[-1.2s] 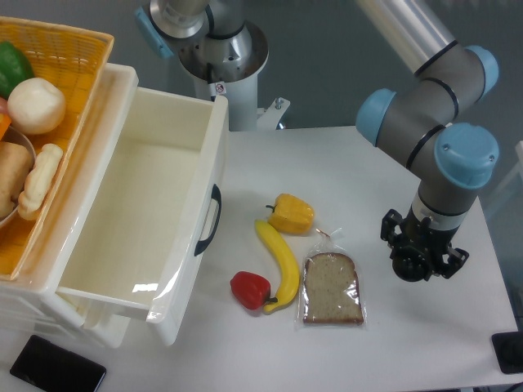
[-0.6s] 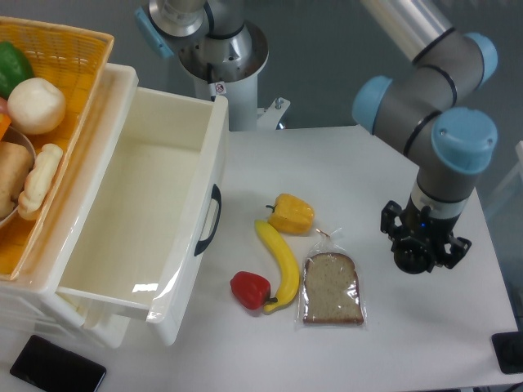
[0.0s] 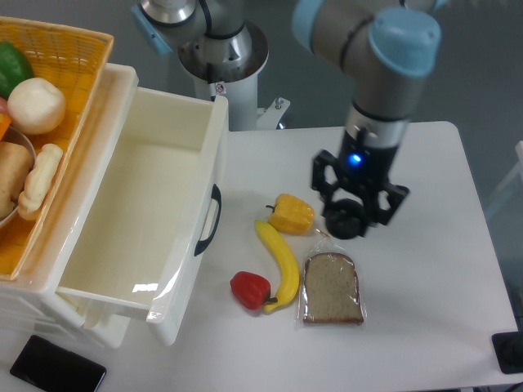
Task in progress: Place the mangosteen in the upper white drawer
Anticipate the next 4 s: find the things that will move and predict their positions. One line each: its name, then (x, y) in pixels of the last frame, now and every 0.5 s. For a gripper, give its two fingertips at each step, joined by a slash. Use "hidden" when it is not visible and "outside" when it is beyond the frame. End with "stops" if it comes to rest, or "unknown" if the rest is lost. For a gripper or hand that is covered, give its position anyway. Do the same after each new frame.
dark round mangosteen: (344, 219) (244, 199) (187, 195) (157, 195) (147, 196) (147, 220) (155, 276) (146, 292) (146, 292)
gripper: (348, 226)/(337, 220) (239, 209)/(229, 202) (183, 205)/(175, 197) (158, 202)/(151, 194) (154, 206)/(145, 193) (159, 216)/(133, 175) (164, 213)/(130, 173) (279, 217)/(226, 190) (395, 235)/(347, 214)

